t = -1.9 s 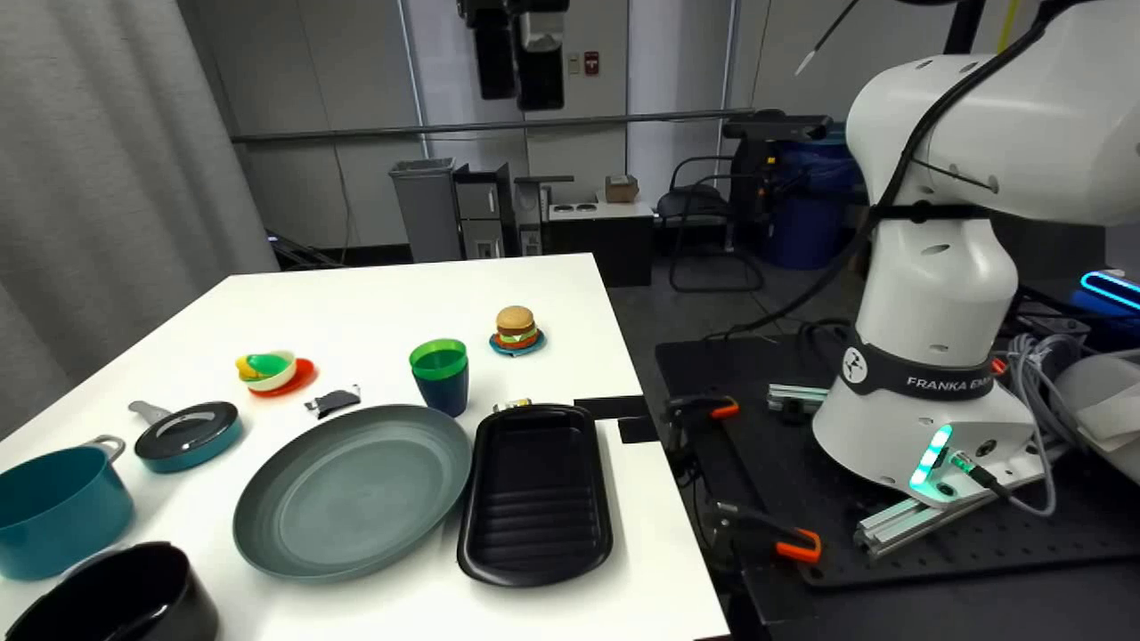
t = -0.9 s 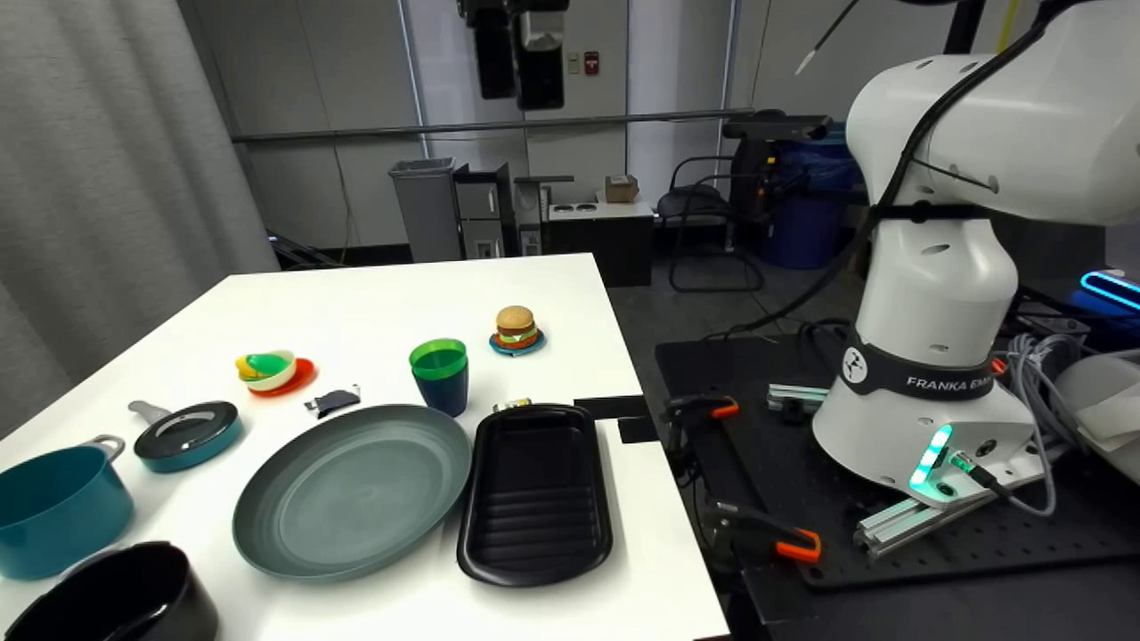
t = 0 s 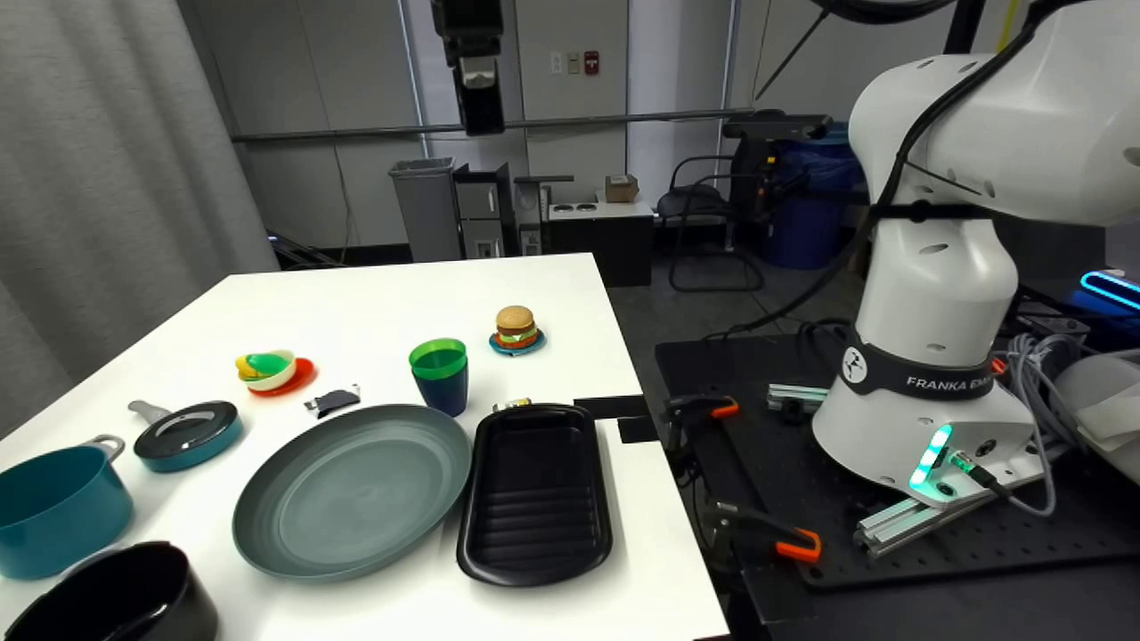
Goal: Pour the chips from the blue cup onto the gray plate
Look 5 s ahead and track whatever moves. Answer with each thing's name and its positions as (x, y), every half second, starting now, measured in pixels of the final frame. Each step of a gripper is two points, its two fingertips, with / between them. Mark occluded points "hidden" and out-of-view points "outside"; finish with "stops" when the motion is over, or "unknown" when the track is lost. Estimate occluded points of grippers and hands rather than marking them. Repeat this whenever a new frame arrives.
gripper: (477, 122)/(486, 133) (445, 139)/(424, 149) (424, 160)/(381, 165) (386, 179)/(309, 175) (396, 183)/(306, 175) (440, 192)/(350, 190) (461, 180)/(368, 181) (457, 194)/(364, 195) (467, 206)/(380, 207) (480, 222)/(397, 216) (488, 232)/(409, 226)

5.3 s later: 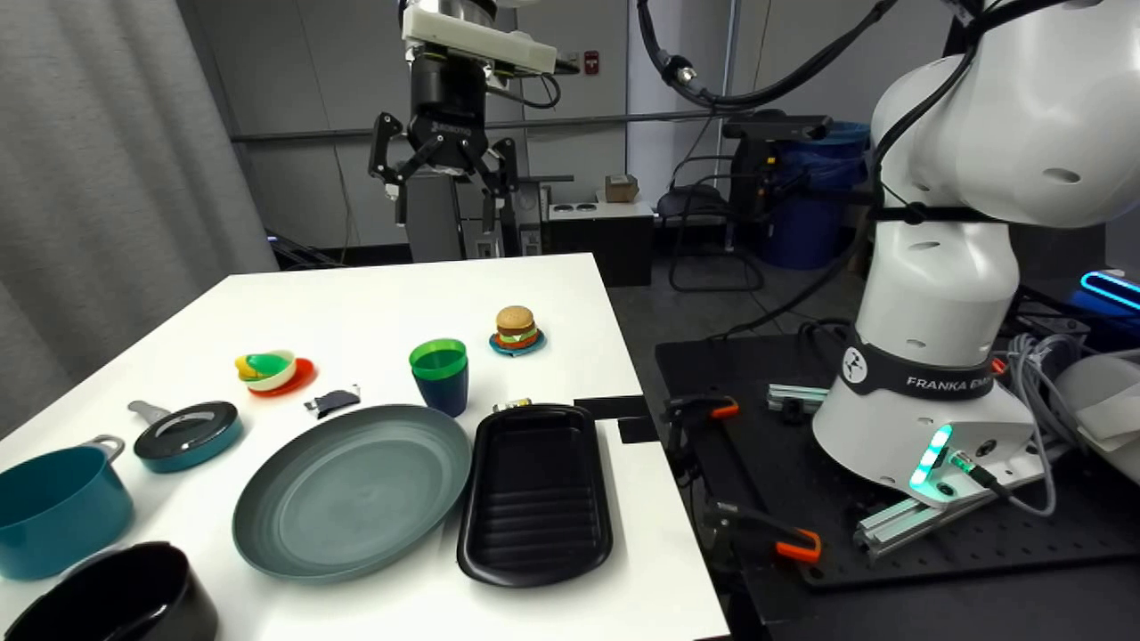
gripper: (488, 232)/(408, 226) (488, 232)/(408, 226) (484, 230)/(405, 224) (452, 211)/(368, 201) (425, 213)/(342, 205) (427, 211)/(353, 200) (450, 226)/(383, 218) (461, 245)/(396, 241) (456, 260)/(392, 258) (452, 264)/(388, 263) (451, 267)/(387, 266)

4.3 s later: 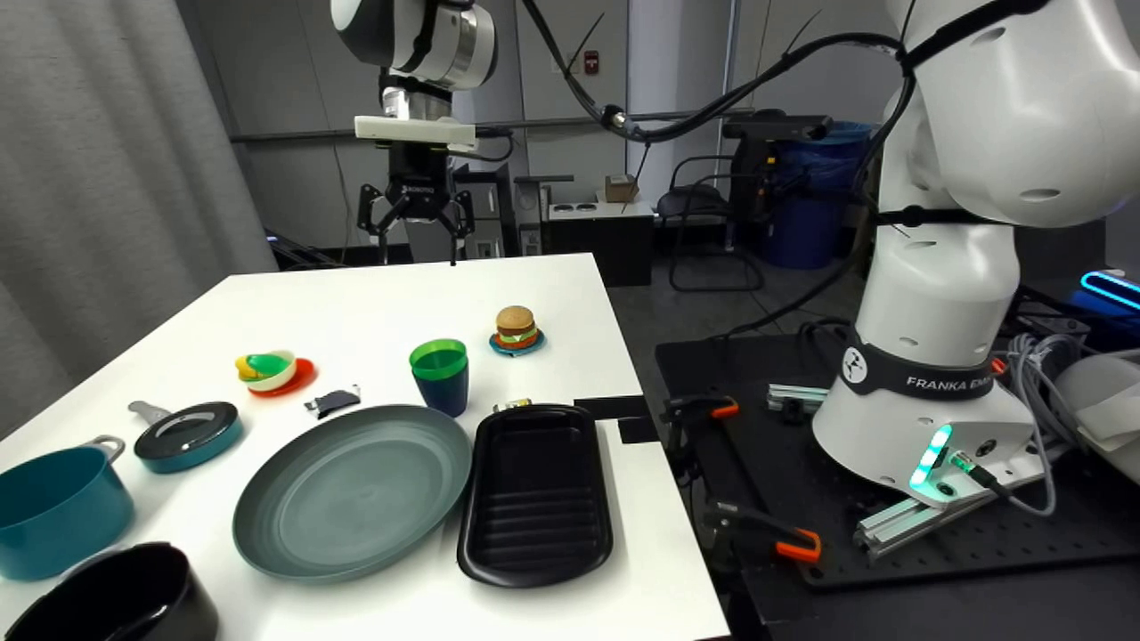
gripper: (453, 265)/(389, 264) (452, 265)/(388, 264) (454, 276)/(391, 277) (467, 300)/(407, 305) (478, 320)/(418, 328) (481, 333)/(422, 343) (481, 341)/(421, 352) (478, 350)/(418, 362) (477, 353)/(417, 366) stops

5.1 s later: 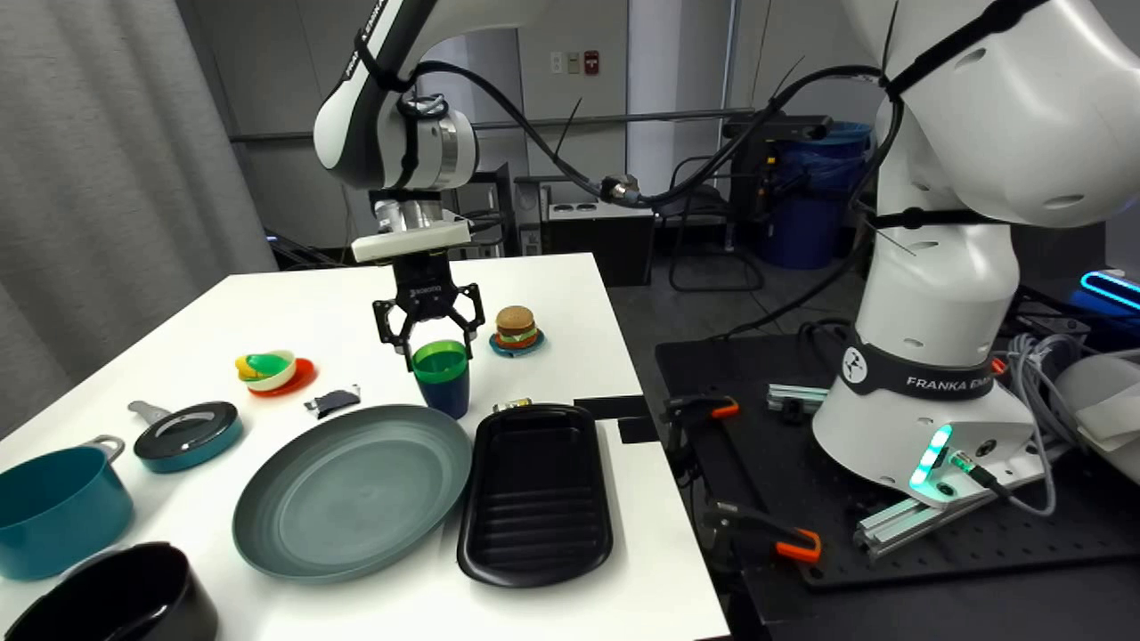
blue cup with green insert: (442, 379) (442, 379) (437, 371) (438, 368) (427, 378) (398, 373) (386, 384) (379, 406) (365, 424) (343, 433) (325, 419)
gray plate: (353, 491) (353, 491) (353, 491) (351, 493) (332, 512) stops
yellow chip: hidden hidden hidden (443, 369) (432, 380) (403, 374) (392, 386) (384, 409) (369, 427) (342, 436) (328, 425)
yellow chip: hidden hidden hidden hidden hidden (396, 378) (384, 387) (374, 410) (358, 426) (331, 433) (319, 421)
yellow chip: hidden hidden hidden hidden hidden hidden hidden hidden (383, 432) (358, 440) (340, 431)
yellow chip: hidden hidden hidden hidden hidden hidden hidden hidden (376, 440) (351, 449) (331, 436)
yellow chip: hidden hidden hidden hidden hidden hidden hidden hidden (363, 437) (337, 444) (321, 431)
gripper: (471, 358)/(419, 370) (470, 358)/(419, 369) (467, 351)/(413, 362) (468, 348)/(413, 359) (460, 359)/(401, 373) (432, 350)/(366, 362) (420, 363)/(353, 378) (416, 391)/(348, 416) (402, 403)/(335, 433) (378, 413)/(308, 445) (351, 402)/(281, 428)

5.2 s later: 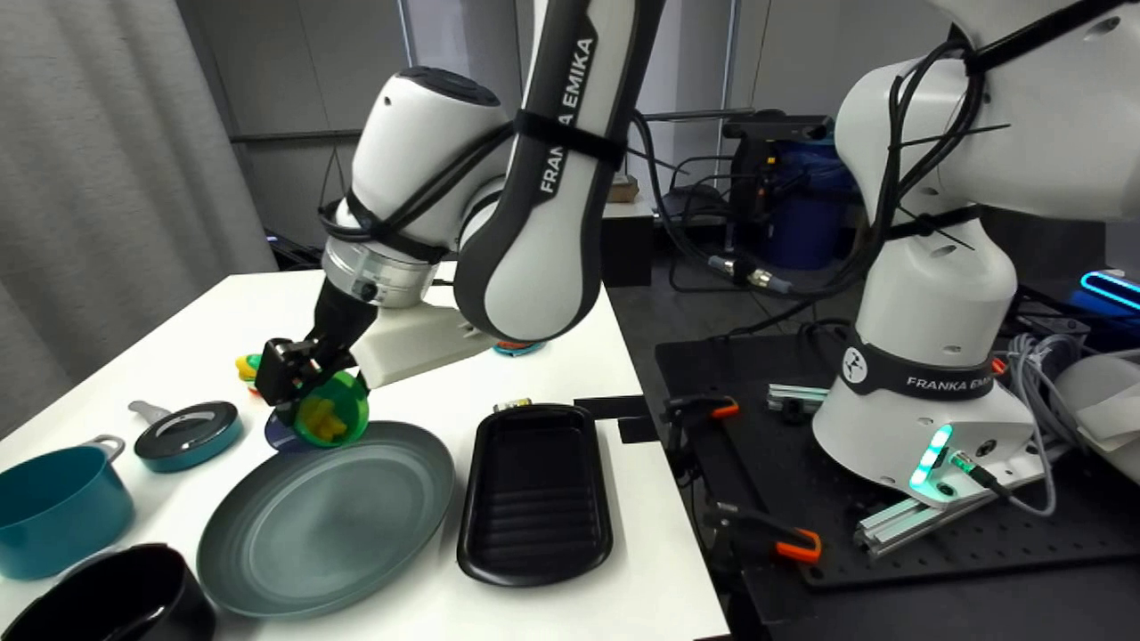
blue cup with green insert: (319, 411) (329, 406) (289, 402) (249, 364) (210, 326) (179, 297) (202, 297) (234, 277) (284, 266) (350, 289) (392, 318)
yellow chip: (324, 418) (342, 417) (315, 415) (348, 438) (380, 462) (499, 524) (568, 550) stops
yellow chip: (315, 415) (335, 411) (308, 410) (315, 399) (322, 388) (395, 550) stops
yellow chip: (333, 426) (347, 420) (319, 422) (300, 389) (282, 357) (425, 479) stops
yellow chip: (324, 429) (338, 422) (310, 420) (291, 389) (272, 358) (390, 496) (369, 513) stops
yellow chip: (315, 424) (331, 416) (303, 413) (282, 382) (261, 351) (372, 459) stops
gripper: (353, 397)/(285, 421) (367, 391)/(310, 415) (331, 384)/(275, 411) (300, 350)/(246, 369) (268, 317)/(218, 330) (239, 291)/(186, 298) (256, 290)/(209, 302) (273, 265)/(227, 287) (325, 246)/(282, 273) (383, 277)/(345, 308) (416, 294)/(377, 321)

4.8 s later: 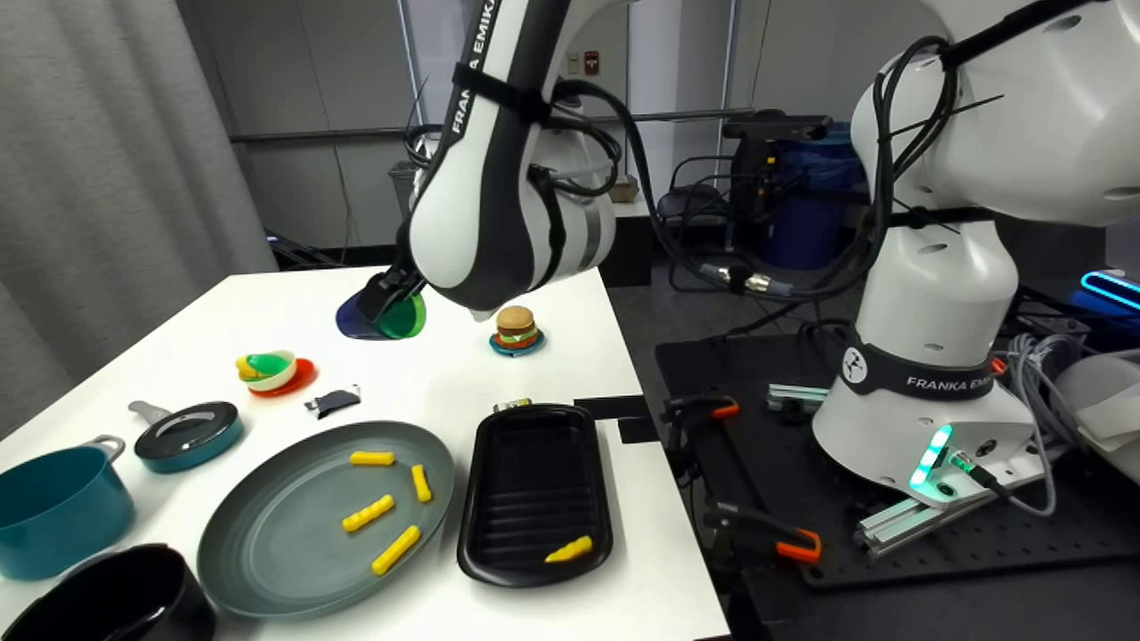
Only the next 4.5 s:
blue cup with green insert: (381, 315) (408, 324) (438, 341) (436, 334) (410, 303) (390, 293) (371, 285) (355, 280) (351, 284) (362, 294)
gripper: (405, 292)/(367, 321) (433, 301)/(393, 326) (462, 326)/(423, 347) (457, 318)/(414, 337) (433, 283)/(381, 303) (418, 261)/(355, 277) (409, 252)/(341, 260) (387, 261)/(318, 266) (378, 269)/(313, 270) (397, 276)/(339, 277)

